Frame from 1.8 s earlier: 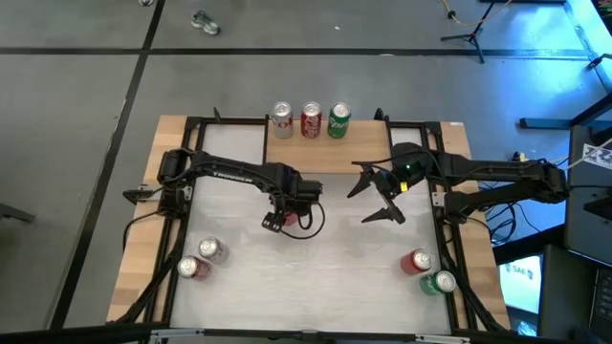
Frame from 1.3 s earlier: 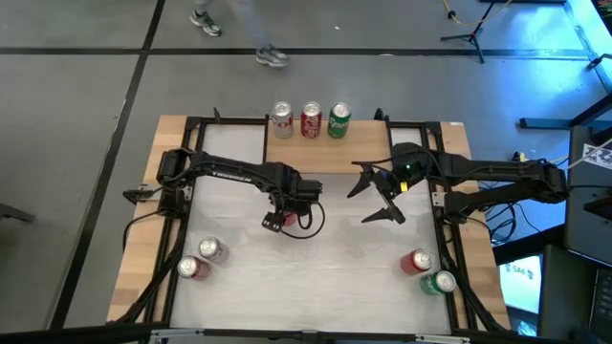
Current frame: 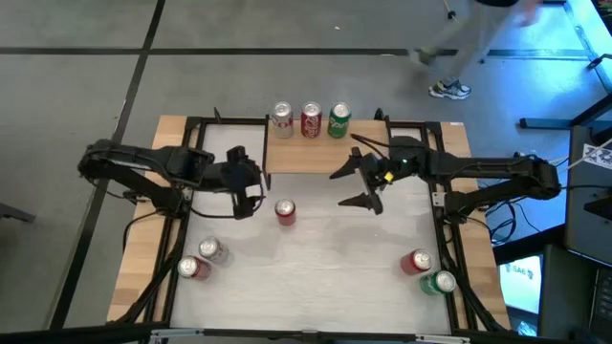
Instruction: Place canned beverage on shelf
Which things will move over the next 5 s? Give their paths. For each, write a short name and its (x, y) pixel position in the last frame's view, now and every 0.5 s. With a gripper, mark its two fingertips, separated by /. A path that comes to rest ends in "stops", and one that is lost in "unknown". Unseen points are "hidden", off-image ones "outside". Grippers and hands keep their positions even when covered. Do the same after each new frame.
red soda can: (286, 212) (286, 212) (286, 212) (285, 212) (284, 213) (284, 213) (286, 215) (289, 218) (298, 215) (322, 196) (345, 167)
robot's left gripper: (262, 173)/(265, 196) (259, 179)/(264, 201) (255, 181)/(259, 201) stops
robot's right gripper: (337, 202)/(329, 178) (303, 205)/(298, 181) (285, 214)/(282, 191) (282, 217)/(280, 195) (282, 218)/(281, 196) (282, 220)/(281, 198) (282, 218)/(281, 200) (284, 222)/(283, 204) (295, 220)/(292, 202) (322, 203)/(319, 182) (344, 172)/(347, 151)

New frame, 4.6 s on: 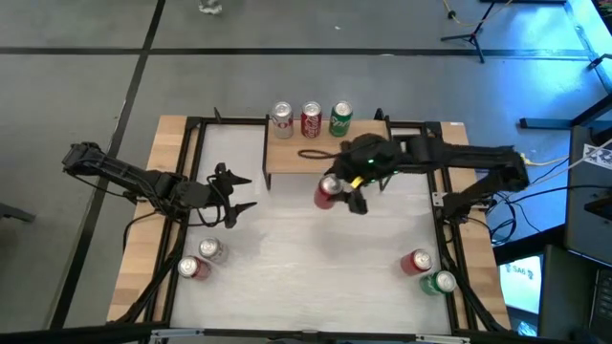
red soda can: (327, 191) (350, 161) (362, 142) (371, 127) stops
robot's right gripper: (328, 198)/(326, 176) (347, 166)/(351, 146) (362, 143)/(366, 124) (368, 129)/(370, 111) (368, 128)/(370, 111) stops

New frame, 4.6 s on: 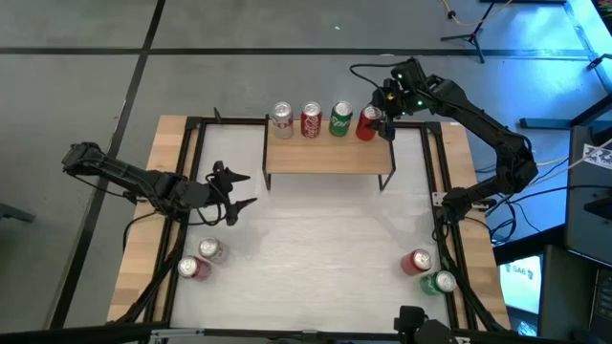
robot's right gripper: (365, 126)/(368, 107) (366, 125)/(369, 106) (366, 125)/(369, 105) (366, 125)/(369, 106) (366, 126)/(369, 106) (366, 125)/(369, 106) (366, 126)/(369, 105) (368, 124)/(372, 102) (377, 115)/(382, 92) (377, 153)/(368, 128) (367, 189)/(357, 160)

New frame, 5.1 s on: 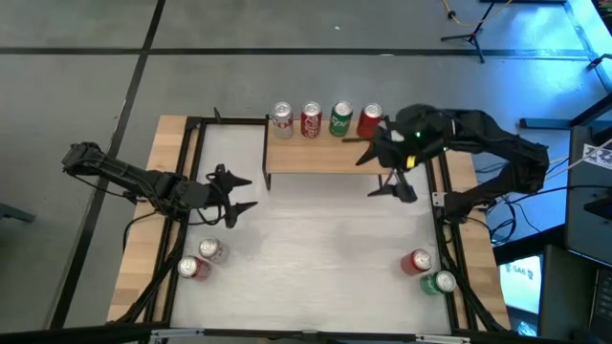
robot's left gripper: (252, 183)/(258, 202) (258, 182)/(263, 198) (255, 187)/(261, 205) (217, 222)/(228, 238) (202, 236)/(216, 252) (202, 240)/(217, 254) (203, 238)/(218, 253) (202, 239)/(216, 255) (205, 245)/(218, 261) (208, 244)/(220, 258) (216, 242)/(226, 256)
robot's right gripper: (367, 195)/(356, 166) (374, 217)/(365, 186) (361, 239)/(352, 210) (355, 244)/(347, 216) stops

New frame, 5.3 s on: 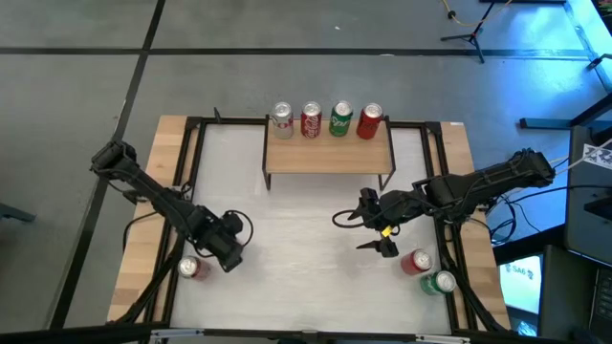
silver Diet Coke can: hidden (249, 241) (260, 233) (268, 228) (274, 217) (289, 191) (292, 166) (284, 155) (282, 148) stops
small pinkish-red can: hidden (213, 40) (217, 68) (222, 94) (225, 110) hidden hidden hidden hidden hidden hidden
robot's left gripper: (223, 239)/(232, 254) (239, 233)/(246, 249) (253, 219)/(260, 236) (254, 218)/(261, 235) (264, 214)/(270, 230) (277, 182)/(283, 199) (278, 158)/(284, 175) (272, 145)/(278, 162) (272, 139)/(277, 156) (269, 142)/(273, 159) (269, 142)/(273, 160)
robot's right gripper: (356, 247)/(348, 220) (356, 247)/(348, 220) (356, 247)/(348, 220) (356, 247)/(348, 220) (356, 247)/(348, 220) (356, 247)/(348, 220) (344, 228)/(343, 199) (332, 218)/(333, 189) (327, 221)/(327, 194) stops

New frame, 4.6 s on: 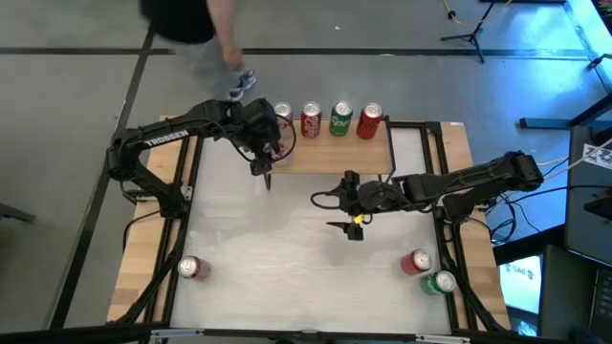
silver Diet Coke can: (280, 150) (280, 150) (280, 150) (279, 151) (280, 150) (281, 150) (283, 149) (285, 148) (285, 148) (288, 149) (294, 151)

